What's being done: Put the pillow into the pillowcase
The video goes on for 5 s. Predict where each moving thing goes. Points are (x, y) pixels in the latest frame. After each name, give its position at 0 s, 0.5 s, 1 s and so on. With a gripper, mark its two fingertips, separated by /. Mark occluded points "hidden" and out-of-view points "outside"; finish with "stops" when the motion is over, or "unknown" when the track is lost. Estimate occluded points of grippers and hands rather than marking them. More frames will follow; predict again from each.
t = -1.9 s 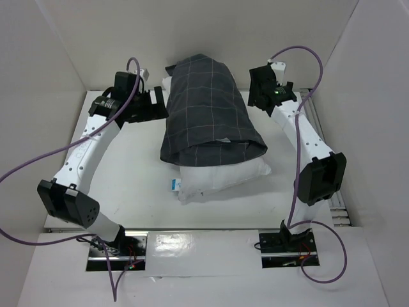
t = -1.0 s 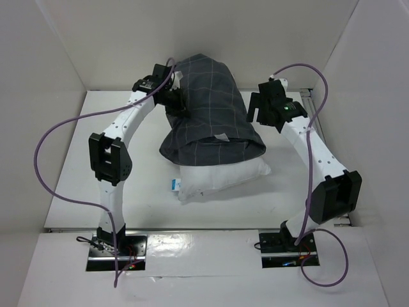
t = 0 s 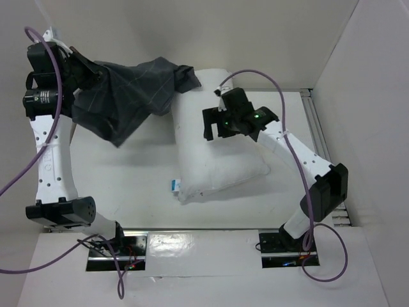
white pillow: (213, 136) (232, 121) (251, 127) (263, 136) stops
dark plaid pillowcase: (125, 95) (135, 115) (137, 121) (134, 117) (129, 94) (129, 96) (125, 100) (135, 121) (146, 138) (149, 141) (149, 141)
robot's left gripper: (107, 69)/(107, 69) (117, 95)/(117, 95) (121, 98)/(121, 98) (117, 80)/(117, 80) (114, 55)/(114, 55) (116, 65)/(116, 65) (109, 72)/(109, 72) (130, 95)/(134, 92) (119, 140)/(131, 131) (141, 173)/(154, 166) (148, 150)/(148, 150)
robot's right gripper: (206, 135)/(226, 131) (243, 128)/(243, 128) (268, 126)/(290, 129) (219, 117)/(240, 113) (200, 116)/(221, 114) (130, 148)/(146, 142) (163, 108)/(163, 108) (151, 105)/(169, 102) (171, 155)/(189, 151) (186, 160)/(205, 157) (196, 152)/(215, 151)

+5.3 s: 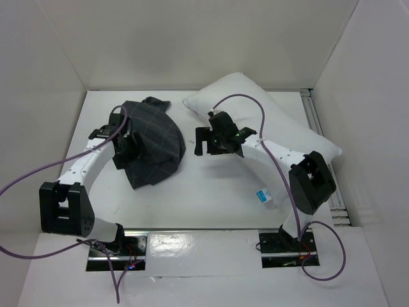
dark plaid pillowcase: (149, 141) (149, 141) (146, 131) (143, 126) (142, 123) (150, 110) (170, 117) (181, 142) (182, 148) stops
robot's left gripper: (131, 166)/(147, 158) (141, 167)/(141, 167) (149, 116)/(149, 116) (152, 94)/(152, 94) (152, 86)/(152, 86) (117, 75)/(117, 75) (134, 115)/(134, 115) (130, 154)/(143, 144) (140, 142)/(152, 133) (141, 175)/(155, 167) (151, 190)/(155, 188)
robot's right gripper: (195, 153)/(215, 151) (195, 154)/(214, 153) (188, 156)/(206, 156) (157, 159)/(176, 156) (148, 149)/(166, 149) (180, 106)/(180, 106) (209, 118)/(209, 118) (229, 122)/(247, 123) (209, 153)/(230, 150) (216, 157)/(236, 154) (225, 156)/(226, 156)

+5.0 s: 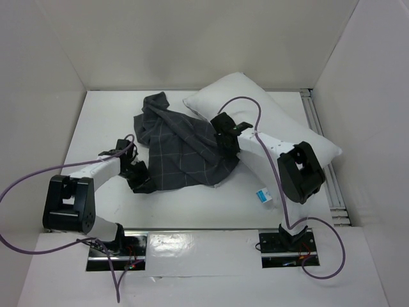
dark plaid pillowcase: (182, 148) (169, 130) (157, 110) (170, 143) (171, 146) (171, 146) (163, 140) (126, 111) (129, 129) (148, 129) (149, 129)
robot's left gripper: (148, 192)/(155, 187) (137, 127)/(137, 127) (83, 74)/(83, 74) (129, 177)/(142, 166) (116, 149)/(128, 137) (129, 146)/(135, 138) (119, 113)/(119, 113) (59, 49)/(59, 49) (85, 85)/(97, 74) (118, 148)/(128, 139) (120, 158)/(132, 148)
robot's right gripper: (225, 156)/(227, 156) (198, 120)/(198, 120) (202, 65)/(202, 65) (217, 137)/(227, 138) (196, 135)/(214, 131) (212, 151)/(225, 147) (213, 142)/(213, 142) (206, 104)/(206, 104) (195, 110)/(195, 110) (193, 118)/(193, 118) (193, 118)/(193, 118)

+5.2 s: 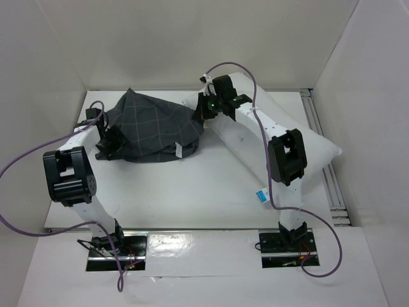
white pillow: (263, 136) (263, 136) (263, 136) (263, 136) (263, 136) (263, 136) (263, 136) (264, 136) (266, 142) (268, 148) (252, 158)
dark plaid pillowcase: (150, 129) (144, 124) (155, 139) (157, 145) (157, 146) (157, 145) (157, 142) (158, 142) (159, 142) (159, 142) (153, 138)
robot's left gripper: (120, 157)/(131, 148) (115, 118)/(115, 118) (106, 135)/(107, 134) (148, 148)/(157, 147) (167, 166)/(182, 171) (173, 166)/(173, 166) (178, 149)/(178, 149) (177, 156)/(178, 156) (180, 158)/(180, 158) (182, 153)/(182, 153) (172, 114)/(172, 114)
robot's right gripper: (193, 118)/(193, 118) (189, 105)/(189, 105) (205, 118)/(205, 119) (215, 126)/(222, 127) (239, 123)/(248, 125) (242, 126)/(252, 128) (232, 99)/(254, 100) (237, 105)/(237, 105) (257, 113)/(257, 113) (265, 124)/(265, 124) (257, 132)/(257, 132)

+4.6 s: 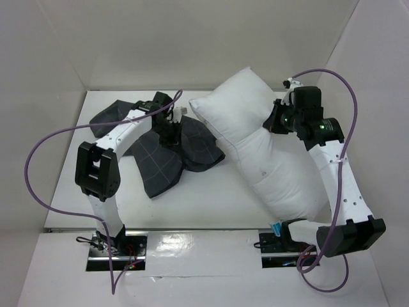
white pillow: (268, 148) (250, 159) (237, 179) (235, 188) (235, 186) (238, 182) (242, 179) (247, 169) (250, 164) stops
dark plaid pillowcase: (158, 142) (153, 138) (152, 134) (153, 133) (150, 136) (148, 135) (147, 135) (149, 138) (150, 139) (149, 140) (146, 142)
robot's left gripper: (182, 153)/(182, 153) (172, 113)/(172, 113) (166, 110)/(166, 110) (162, 110)/(162, 110) (157, 115)/(157, 115) (155, 118)/(155, 118) (153, 119)/(153, 119) (160, 128)/(160, 128) (161, 131)/(161, 131) (161, 132)/(161, 132) (157, 143)/(157, 143)
robot's right gripper: (265, 124)/(265, 124) (256, 134)/(256, 134) (232, 175)/(237, 172) (198, 153)/(216, 145) (185, 168)/(185, 168) (193, 161)/(193, 161) (201, 151)/(201, 151) (213, 130)/(213, 130) (222, 119)/(222, 119) stops

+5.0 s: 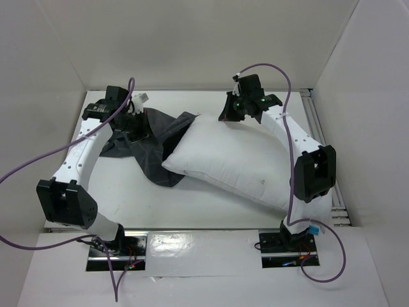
white pillow: (252, 163) (251, 159) (248, 154) (246, 152) (246, 154) (245, 155) (245, 155) (245, 157) (247, 161) (249, 165) (250, 168)
dark plaid pillowcase: (146, 142) (144, 146) (139, 154) (134, 159) (131, 159) (128, 159) (128, 159) (128, 158) (131, 157) stops
robot's left gripper: (157, 143)/(157, 143) (156, 145)/(156, 145) (161, 148)/(161, 148) (165, 148)/(165, 148) (161, 137)/(173, 134) (166, 133)/(178, 130) (172, 125)/(176, 125) (179, 118)/(179, 118) (200, 122)/(200, 122) (201, 116)/(204, 115) (194, 111)/(209, 109)
robot's right gripper: (220, 118)/(220, 118) (220, 116)/(220, 116) (206, 120)/(206, 120) (202, 129)/(202, 129) (201, 132)/(201, 132) (201, 132)/(201, 132) (201, 132)/(201, 132) (201, 133)/(201, 133) (201, 135)/(201, 135) (200, 145)/(200, 145) (203, 146)/(203, 146)

